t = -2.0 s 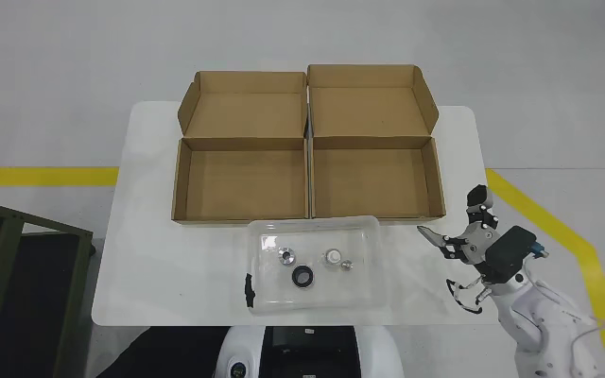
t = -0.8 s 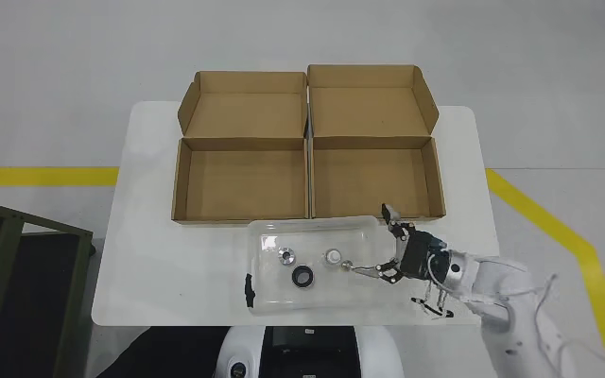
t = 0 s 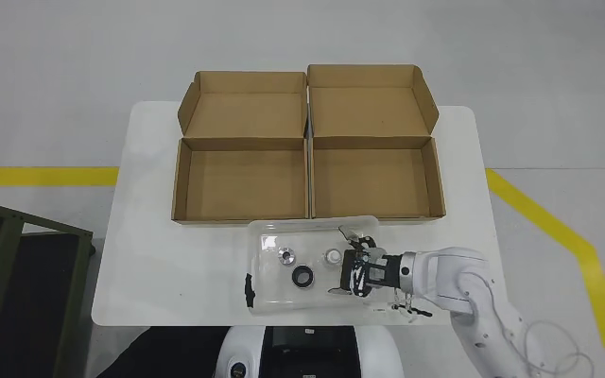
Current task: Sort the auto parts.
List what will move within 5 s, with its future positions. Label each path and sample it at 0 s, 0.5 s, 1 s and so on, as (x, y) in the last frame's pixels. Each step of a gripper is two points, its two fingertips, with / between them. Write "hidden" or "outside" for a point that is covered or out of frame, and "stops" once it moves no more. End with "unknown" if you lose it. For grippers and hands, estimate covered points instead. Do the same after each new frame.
small white plastic bottle: (332, 257) (332, 257) (331, 255) (328, 247) (332, 228) (335, 211) (335, 200) (335, 189) (330, 184) (336, 175) (336, 176)
robot's right gripper: (330, 293)/(340, 229) (328, 271)/(334, 240) (327, 267)/(330, 248) (327, 259)/(331, 238) (320, 239)/(325, 212) (345, 217)/(352, 187) (373, 201)/(380, 168) (334, 196)/(342, 171) (322, 188)/(331, 171) (327, 177)/(337, 163) (327, 178)/(336, 166)

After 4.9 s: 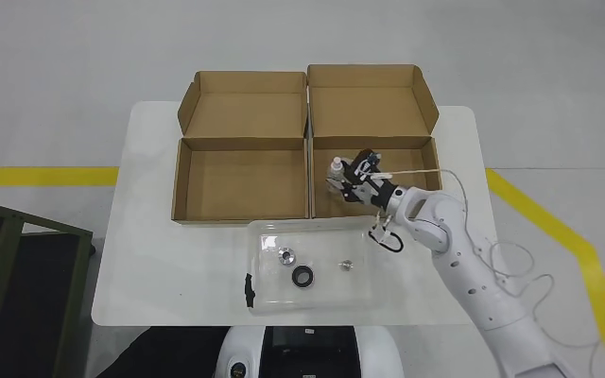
small metal plug fitting: (346, 266) (346, 266) (346, 266) (346, 266) hidden hidden hidden hidden (321, 249) (316, 231) (310, 209)
robot's right gripper: (327, 178)/(337, 165) (328, 182)/(340, 168) (329, 205)/(361, 157) (333, 262)/(352, 197) (342, 293)/(351, 228) (342, 296)/(346, 238) (344, 280)/(346, 251) (341, 269)/(341, 261) (324, 255)/(325, 247) (305, 241)/(308, 231) (304, 216)/(309, 205)

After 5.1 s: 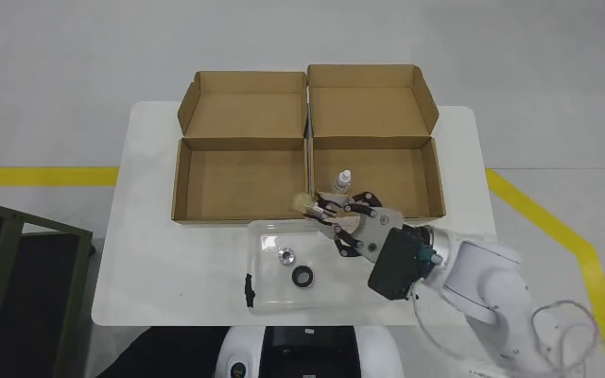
small metal plug fitting: (309, 205) (334, 185) (350, 193) (377, 189) (382, 186) hidden hidden (371, 182) stops
robot's right gripper: (308, 209)/(313, 197) (332, 190)/(338, 178) (345, 197)/(349, 188) (373, 189)/(377, 182) (373, 187)/(377, 181) (370, 185)/(374, 180) (368, 187)/(372, 180) (355, 197)/(377, 160) (354, 221)/(383, 163) (332, 269)/(350, 203) (319, 288)/(327, 228)

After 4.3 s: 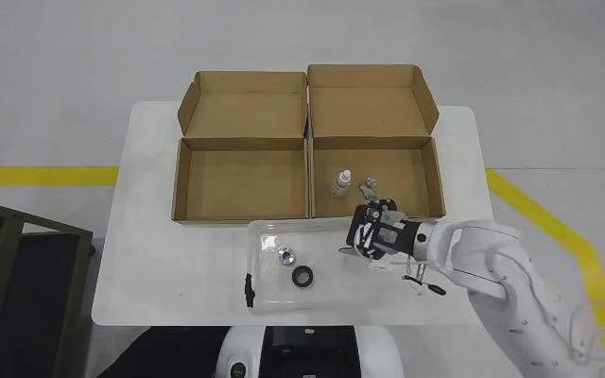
black cylindrical sleeve: (302, 276) (302, 276) (302, 276) (302, 276) (302, 268) (302, 261) (302, 253) (301, 239) (300, 213) (295, 190) (278, 192)
robot's right gripper: (340, 253)/(361, 189) (323, 287)/(334, 220) (316, 293)/(321, 238) (309, 297)/(310, 249) (298, 288)/(299, 256) (296, 284)/(297, 256) (295, 268)/(300, 237) (293, 255)/(299, 219) (290, 231)/(299, 190) (285, 208)/(294, 165) (269, 214)/(276, 181)

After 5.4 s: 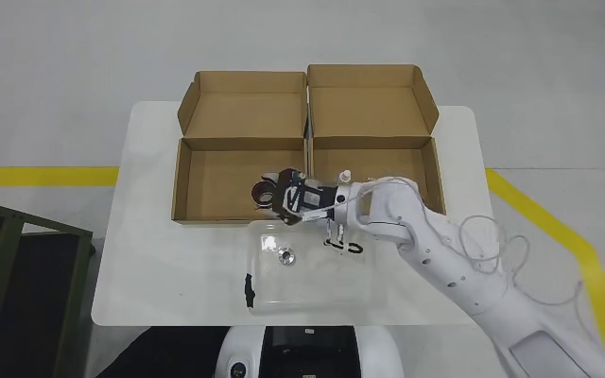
black cylindrical sleeve: (265, 194) hidden hidden hidden hidden hidden (251, 193) stops
silver metal bushing: (286, 256) (286, 256) (286, 256) (286, 256) (286, 256) (286, 256) (286, 256) (286, 256) hidden hidden (265, 259)
robot's right gripper: (257, 208)/(264, 179) (248, 201)/(255, 175) (242, 203)/(249, 180) (244, 204)/(252, 177) (231, 219)/(243, 159) (259, 269)/(262, 200) (280, 296)/(274, 229) (287, 290)/(284, 232) (281, 270)/(281, 243) (274, 269)/(273, 252) (258, 273)/(258, 252)

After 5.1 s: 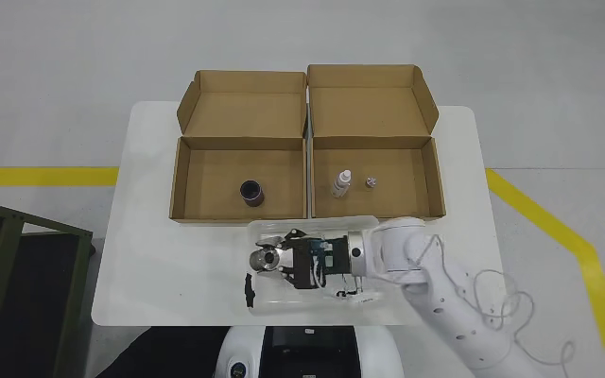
silver metal bushing: (265, 259) (269, 225) (270, 217) (271, 208) (271, 203) hidden hidden hidden hidden hidden (279, 188)
robot's right gripper: (257, 269)/(257, 247) (263, 235)/(266, 207) (295, 212)/(303, 178) (282, 215)/(289, 184) (259, 209)/(263, 186) (261, 201)/(266, 183) (268, 190)/(273, 175) (270, 192)/(275, 178) (271, 197)/(276, 180) (259, 208)/(276, 154) (266, 198)/(294, 134)

